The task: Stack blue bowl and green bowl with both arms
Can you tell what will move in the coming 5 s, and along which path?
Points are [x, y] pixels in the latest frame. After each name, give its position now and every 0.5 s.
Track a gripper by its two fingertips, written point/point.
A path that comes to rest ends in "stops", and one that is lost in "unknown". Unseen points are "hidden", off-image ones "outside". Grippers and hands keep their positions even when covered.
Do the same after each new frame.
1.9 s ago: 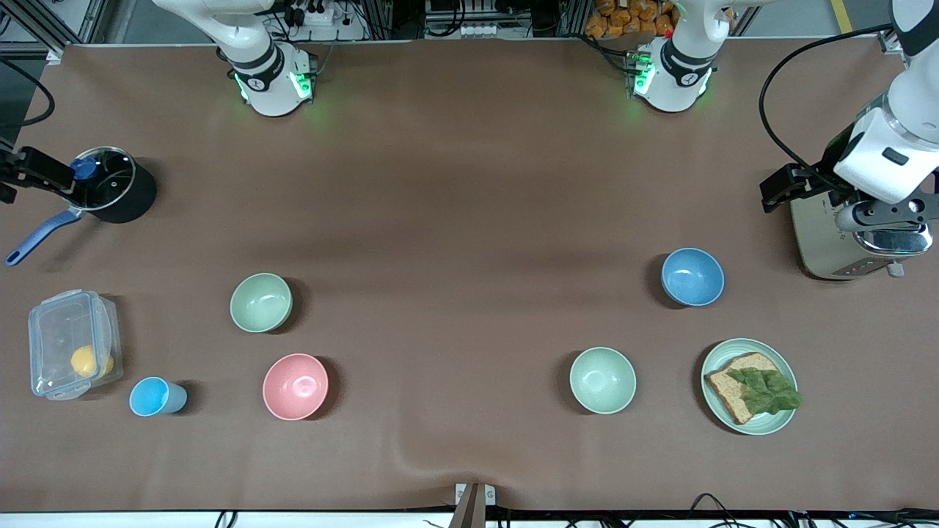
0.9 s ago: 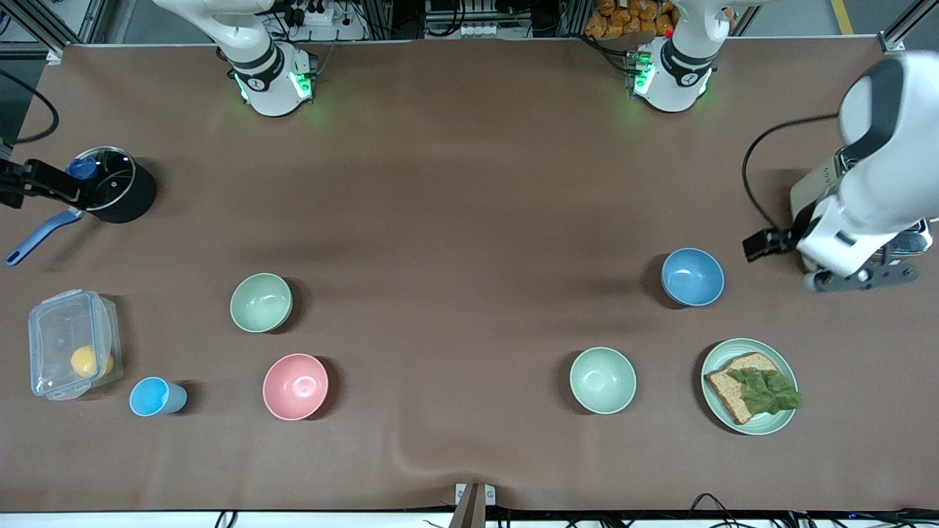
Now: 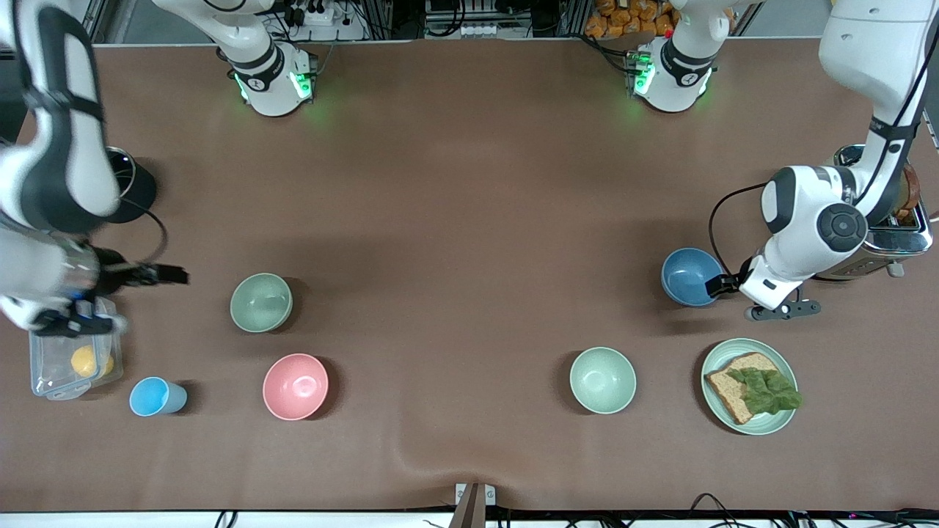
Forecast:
blue bowl: [693, 277] [693, 277] [692, 279] [690, 286] [696, 273] [691, 271] [690, 267] [690, 266] [684, 264] [668, 259] [642, 254]
green bowl: [261, 302] [261, 302] [262, 302] [267, 301] [274, 295] [282, 293] [351, 295] [426, 298] [479, 301] [493, 302] [493, 302]
robot's left gripper: [714, 296]/[754, 291] [706, 292]/[745, 288] [710, 289]/[726, 287] [716, 293]/[718, 293] [735, 275]/[738, 275] [727, 275]/[730, 276] [725, 271]/[727, 271] [726, 269]/[728, 269] [723, 268]/[726, 268] [703, 264]/[706, 264] [678, 260]/[680, 260]
robot's right gripper: [138, 281]/[183, 279] [212, 303]/[252, 293] [226, 308]/[261, 291] [238, 313]/[264, 298] [251, 318]/[254, 316] [256, 313]/[258, 312] [319, 303]/[321, 302] [398, 302]/[400, 302] [455, 296]/[457, 297] [467, 292]/[478, 298] [441, 286]/[466, 314]

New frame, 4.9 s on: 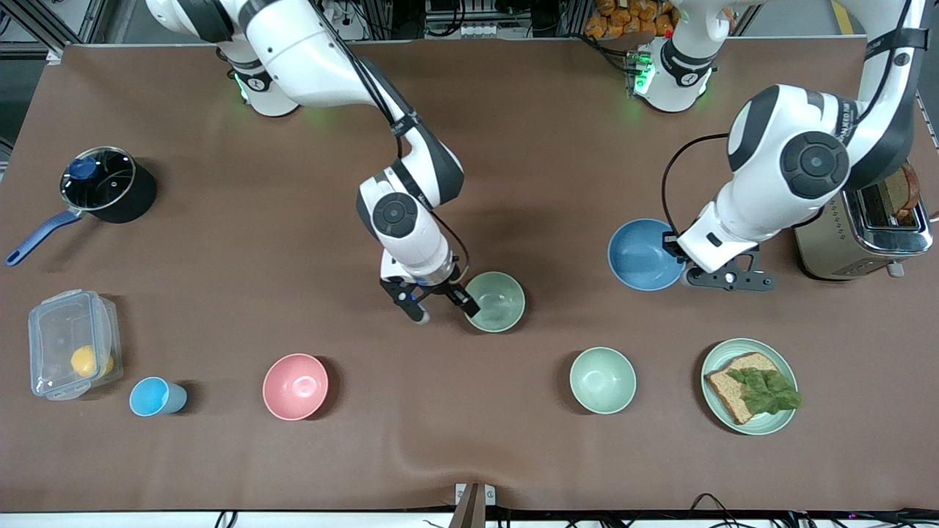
blue bowl: [647, 254] [616, 255] [575, 256] [537, 267] [518, 282] [499, 293] [497, 296] stops
robot's left gripper: [681, 260]/[684, 260] [652, 260]/[655, 260] [606, 252]/[609, 252] [565, 261]/[567, 261] [547, 279]/[549, 279] [529, 291]/[531, 291] [523, 295]/[525, 295] [517, 297]/[519, 297] [520, 299]/[522, 298] [519, 298]/[521, 297] [512, 299]/[527, 297]
robot's right gripper: [444, 287]/[470, 311] [425, 296]/[437, 332] [436, 297]/[442, 334] [449, 301]/[453, 338] [448, 304]/[450, 342] [451, 302]/[452, 339] [452, 301]/[453, 338] stops

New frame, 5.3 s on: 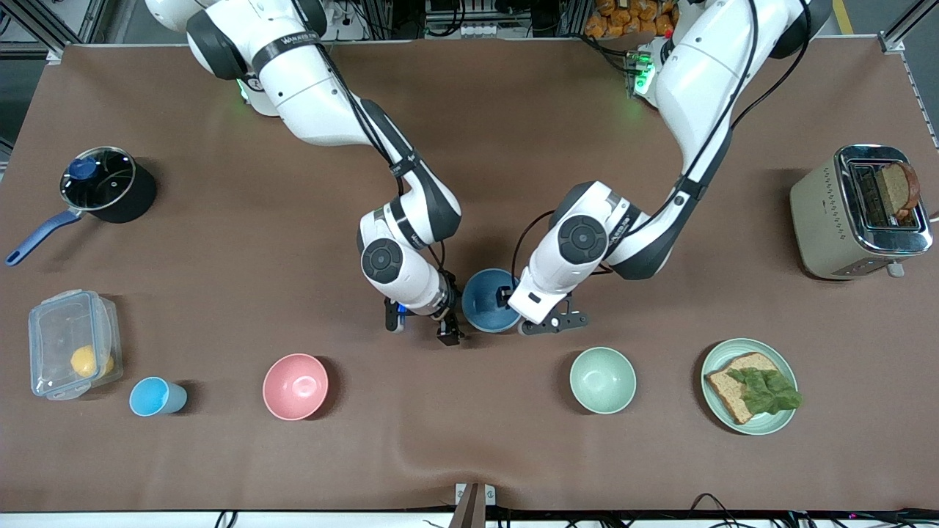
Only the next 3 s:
robot's left gripper: [507, 306]/[538, 302] [555, 308]/[601, 298] [662, 260]/[716, 245] [761, 241]/[823, 227] [795, 227]/[856, 214] [794, 203]/[854, 194] [778, 194]/[839, 189]
robot's right gripper: [456, 298]/[458, 335] [448, 294]/[454, 331] [401, 289]/[429, 318] [277, 294]/[321, 305] [135, 256]/[190, 261] [117, 186]/[179, 186] [83, 174]/[148, 168]

